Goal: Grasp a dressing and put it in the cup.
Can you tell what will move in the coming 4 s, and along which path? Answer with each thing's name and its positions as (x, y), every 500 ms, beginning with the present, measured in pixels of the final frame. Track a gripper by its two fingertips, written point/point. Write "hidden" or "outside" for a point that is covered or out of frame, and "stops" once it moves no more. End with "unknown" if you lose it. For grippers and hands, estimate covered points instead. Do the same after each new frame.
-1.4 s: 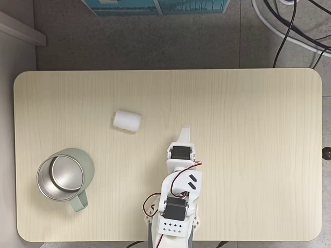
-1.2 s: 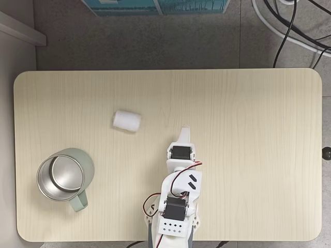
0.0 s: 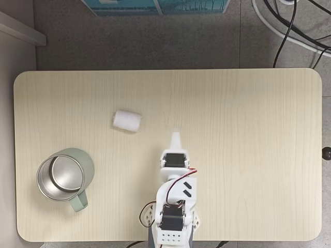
white gauze roll: (127, 121) (127, 121) hidden hidden hidden hidden hidden (65, 172) (64, 171)
white robot gripper: (176, 132)/(176, 134) (140, 113)/(142, 116) (122, 110)/(127, 125) (123, 113)/(130, 132) (125, 116)/(130, 129) (123, 114)/(128, 127) (92, 139)/(100, 150) (59, 173)/(72, 178) (55, 173)/(72, 179)

